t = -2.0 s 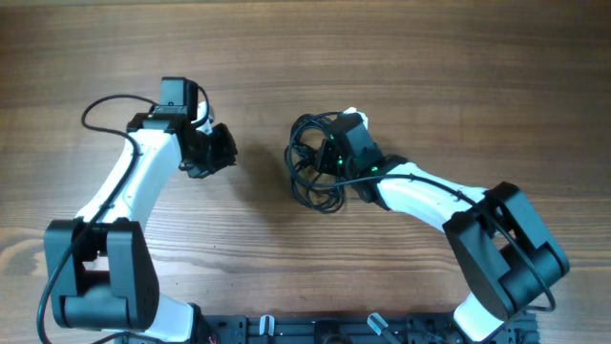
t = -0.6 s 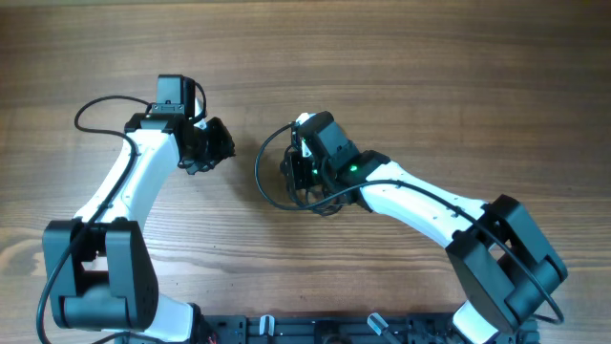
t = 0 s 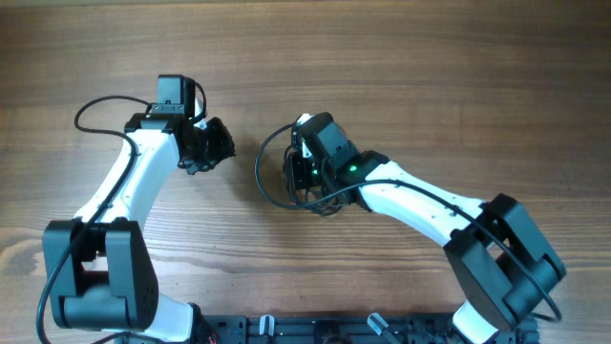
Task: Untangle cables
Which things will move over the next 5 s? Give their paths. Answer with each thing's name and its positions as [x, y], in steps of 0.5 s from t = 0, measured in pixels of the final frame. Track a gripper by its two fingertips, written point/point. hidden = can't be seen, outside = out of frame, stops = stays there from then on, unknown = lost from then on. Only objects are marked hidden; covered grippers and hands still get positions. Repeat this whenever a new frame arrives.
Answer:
tangled black cables: [318, 167] [318, 164] [343, 145] [347, 142] [342, 143] [342, 143] [343, 141] [346, 139] [363, 131] [375, 134] [387, 137]
robot's right gripper: [285, 169]/[293, 167] [295, 153]/[296, 153] [347, 139]/[347, 140] [353, 149]/[361, 152] [311, 138]/[329, 138] [284, 164]/[305, 161] [288, 161]/[303, 160] [280, 151]/[281, 151] [363, 120]/[364, 121] [390, 150]/[390, 150] [385, 154]/[407, 159]

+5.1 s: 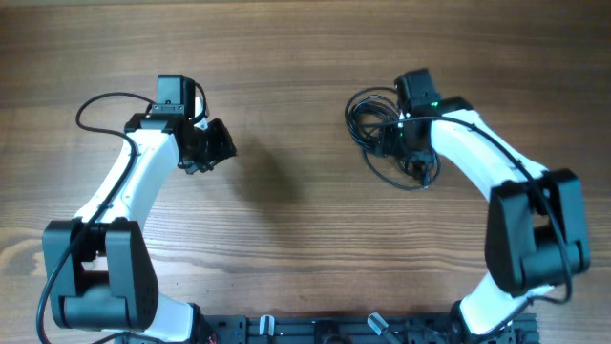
tangled black cables: [390, 138] [390, 141] [390, 141] [382, 146] [364, 158] [346, 170] [346, 170] [346, 170] [345, 167] stops
robot's left gripper: [223, 156]/[234, 149] [222, 156]/[236, 148] [222, 157]/[236, 148] [222, 156]/[236, 148] [222, 156]/[235, 148] [247, 159]/[259, 156] [293, 175]/[306, 180] [310, 184]/[323, 191] [313, 178]/[324, 185] [308, 171]/[325, 182] [304, 168]/[322, 185]
robot's right gripper: [377, 146]/[407, 151] [361, 109]/[403, 116] [354, 118]/[354, 118] [355, 143]/[358, 143] [309, 184]/[315, 184] [335, 170]/[345, 172] [343, 164]/[356, 165] [345, 161]/[357, 162] [348, 157]/[349, 158] [336, 156]/[337, 157] [334, 152]/[344, 154]

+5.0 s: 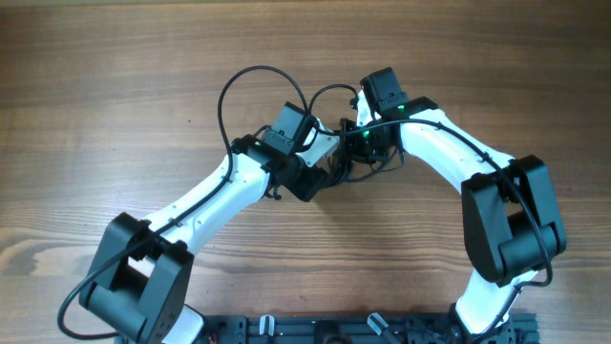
tangled black cables: [346, 162] [347, 161] [351, 161] [355, 160] [357, 160] [357, 160] [348, 156] [337, 150] [328, 146] stops
robot's left gripper: [304, 168]/[322, 185] [305, 169]/[322, 186] [315, 175]/[326, 187] [329, 177]/[340, 193] [335, 185]/[335, 185] [331, 188]/[332, 188] [316, 157]/[316, 157] [292, 147]/[292, 148] [286, 150]/[286, 150] [286, 134]/[286, 134] [285, 136]/[286, 136]
robot's right gripper: [334, 152]/[344, 154] [333, 150]/[349, 154] [340, 147]/[356, 151] [340, 145]/[356, 149] [342, 145]/[359, 149] [345, 147]/[359, 150] [348, 151]/[348, 151] [348, 151]/[353, 152] [328, 144]/[366, 153] stops

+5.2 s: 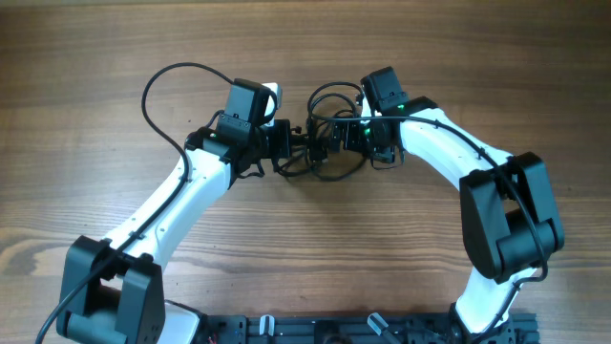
tangled black cables: [327, 143] [327, 143] [327, 143] [327, 143] [320, 138] [315, 133] [315, 145] stops
robot's left gripper: [285, 136]/[286, 136] [285, 136]/[286, 136] [284, 136]/[286, 136] [285, 138]/[286, 138] [280, 130]/[280, 130] [285, 125]/[285, 125] [265, 155]/[269, 154] [251, 170]/[255, 169] [247, 135]/[251, 133] [252, 139]/[257, 137] [252, 142]/[258, 140]
robot's right gripper: [328, 144]/[366, 152] [328, 143]/[366, 152] [328, 143]/[365, 152] [328, 143]/[365, 151] [327, 130]/[332, 134] [306, 125]/[319, 143] [322, 138]/[332, 146] [334, 150]/[337, 152] [325, 168]/[325, 169] [280, 139]/[280, 139] [314, 178]/[314, 178]

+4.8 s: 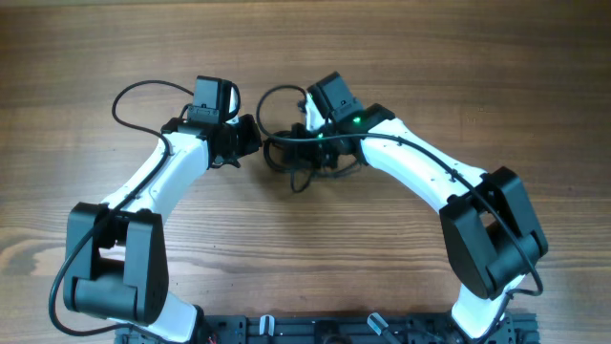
tangled black cables: [313, 148] [316, 148] [319, 148] [321, 148] [322, 147] [323, 146] [323, 140] stops
robot's left gripper: [252, 141]/[257, 139] [252, 142]/[258, 140] [251, 143]/[261, 140] [264, 159]/[274, 158] [268, 165]/[278, 164] [272, 165]/[282, 164] [272, 165]/[282, 164] [282, 169]/[289, 168] [298, 176]/[305, 173] [300, 168]/[310, 161] [305, 166]/[305, 166]
robot's right gripper: [286, 161]/[287, 161] [336, 182]/[337, 182] [316, 159]/[326, 162] [311, 138]/[323, 144] [296, 137]/[313, 150] [303, 136]/[312, 144] [309, 138]/[310, 139] stops

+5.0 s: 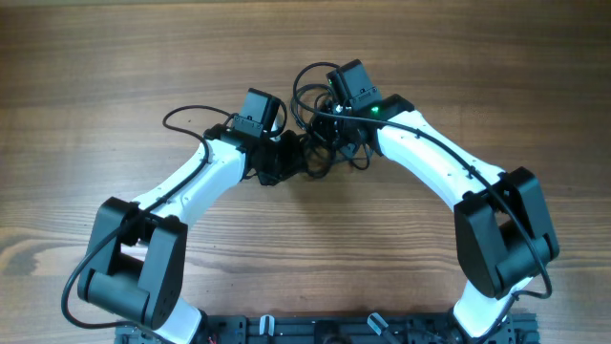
tangled black cables: [323, 136] [321, 134] [314, 131] [305, 151] [304, 158] [305, 160] [308, 163] [309, 165] [309, 166] [309, 166] [301, 145]
robot's left gripper: [305, 166]/[305, 165] [306, 160]/[307, 160] [287, 158]/[288, 158] [250, 184]/[251, 183] [220, 192]/[235, 186] [218, 181]/[244, 169] [255, 162]/[272, 152] [274, 164]/[292, 148] [280, 166]/[294, 152] [292, 150]/[292, 150] [228, 97]/[228, 97]
robot's right gripper: [311, 135]/[312, 135] [315, 139]/[315, 140] [315, 136]/[315, 136] [322, 132]/[322, 132] [327, 127]/[331, 129] [326, 128]/[338, 135] [332, 147]/[333, 148] stops

